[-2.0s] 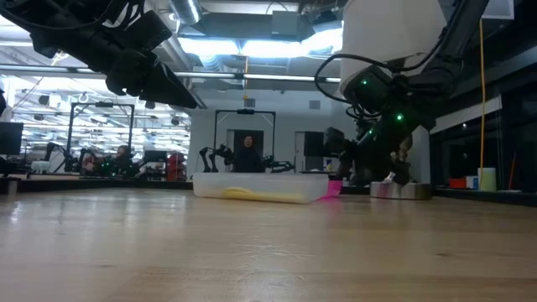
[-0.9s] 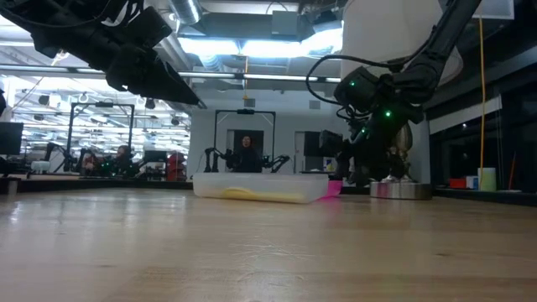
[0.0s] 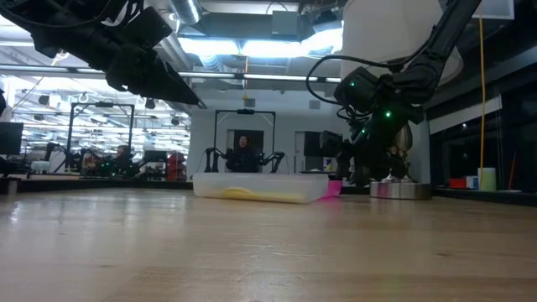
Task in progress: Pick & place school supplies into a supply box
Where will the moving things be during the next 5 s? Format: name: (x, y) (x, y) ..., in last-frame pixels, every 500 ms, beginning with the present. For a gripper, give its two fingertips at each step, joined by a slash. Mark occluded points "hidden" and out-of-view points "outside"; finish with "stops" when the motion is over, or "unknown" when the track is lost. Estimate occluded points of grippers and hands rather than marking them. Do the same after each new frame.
clear supply box with pink lid: (267, 187) (267, 187) (267, 187) (273, 187) (278, 188) (275, 188) (270, 189) (269, 189) (271, 189) (277, 188) (285, 187)
yellow scissors: (261, 195) (261, 195) (261, 195) (275, 197) (289, 198) (288, 198) (283, 198) (282, 198) (284, 198) (292, 198) (303, 198)
robot's right gripper: (336, 178)/(348, 182) (337, 180)/(349, 184) (331, 183)/(344, 187) (335, 183)/(341, 185) (335, 182)/(337, 183) (332, 180)/(332, 180) (326, 182)/(328, 183) (322, 182)/(330, 184) (326, 182)/(328, 183) (326, 182)/(327, 183) (322, 184)/(326, 185)

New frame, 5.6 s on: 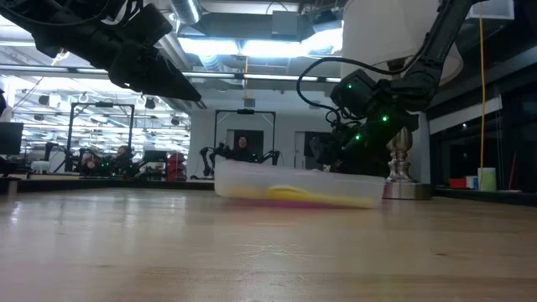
clear supply box with pink lid: (295, 185) (295, 184) (294, 183) (291, 179) (289, 174) (286, 170) (293, 171) (289, 171) (286, 169) (287, 165) (286, 160)
yellow scissors: (317, 197) (316, 199) (315, 200) (313, 200) (312, 200) (308, 202) (313, 203) (315, 204) (325, 205) (342, 207) (348, 207)
robot's left gripper: (200, 98)/(200, 98) (200, 98)/(200, 98) (200, 98)/(200, 98) (200, 98)/(200, 98) (200, 98)/(200, 98) (199, 100)/(199, 100) (199, 100)/(199, 100) (200, 98)/(200, 98) (199, 99)/(199, 99) (199, 100)/(199, 100) (202, 119)/(202, 119)
robot's right gripper: (326, 186)/(327, 186) (327, 182)/(328, 183) (316, 163)/(317, 163) (320, 152)/(320, 152) (322, 140)/(323, 140) (324, 131)/(324, 131) (342, 135)/(342, 135) (337, 143)/(338, 142) (297, 133)/(297, 133) (293, 123)/(294, 123) (293, 110)/(294, 109)

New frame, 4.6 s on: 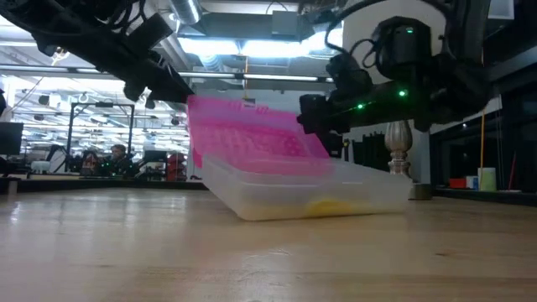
clear supply box with pink lid: (288, 164) (285, 159) (288, 159) (287, 159) (286, 159) (286, 159) (280, 160) (268, 161) (268, 160) (273, 156) (278, 160)
yellow scissors: (346, 207) (348, 207) (352, 207) (353, 208) (357, 208) (360, 209) (353, 207) (317, 205) stops
robot's left gripper: (198, 101)/(198, 101) (205, 124)/(205, 124) (223, 127)/(223, 127) (225, 127)/(225, 127) (225, 125)/(225, 124) (225, 129)/(225, 129) (224, 128)/(224, 128) (224, 128)/(224, 128) (225, 127)/(225, 126) (229, 106)/(229, 106) (233, 117)/(233, 117)
robot's right gripper: (297, 120)/(297, 120) (293, 109)/(293, 109) (293, 110)/(293, 110) (290, 109)/(290, 109) (290, 109)/(290, 109) (288, 108)/(288, 108) (286, 107)/(288, 107) (285, 105)/(289, 105) (295, 65)/(299, 65) (325, 77)/(330, 77) (335, 50)/(341, 50)

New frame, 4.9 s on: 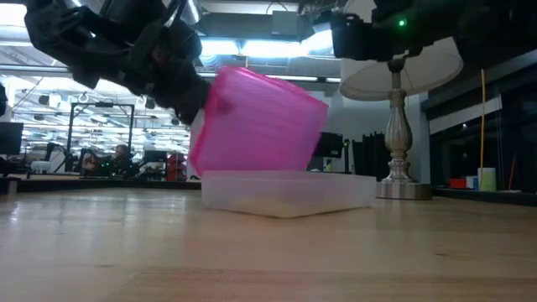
clear supply box with pink lid: (275, 155) (289, 180) stops
robot's left gripper: (233, 103)/(233, 103) (244, 96)/(243, 96) (228, 60)/(228, 60) (210, 56)/(210, 56) (176, 59)/(176, 59) (159, 57)/(159, 57) (158, 73)/(158, 73) (159, 75)/(159, 75) (159, 80)/(159, 80) stops
robot's right gripper: (334, 52)/(340, 52) (334, 50)/(340, 49) (335, 54)/(335, 54) (300, 71)/(300, 71) (308, 67)/(308, 67) (365, 62)/(365, 62) (396, 75)/(396, 75) (417, 76)/(417, 76) stops

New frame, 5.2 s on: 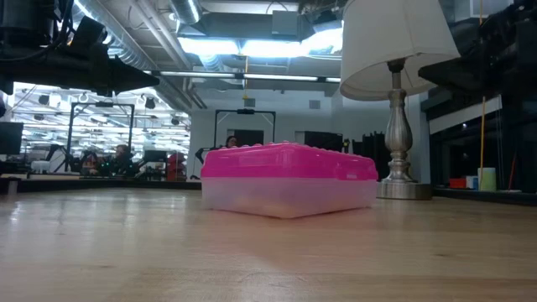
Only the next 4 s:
robot's right gripper: (421, 72)/(420, 73) (478, 47)/(473, 48) stops

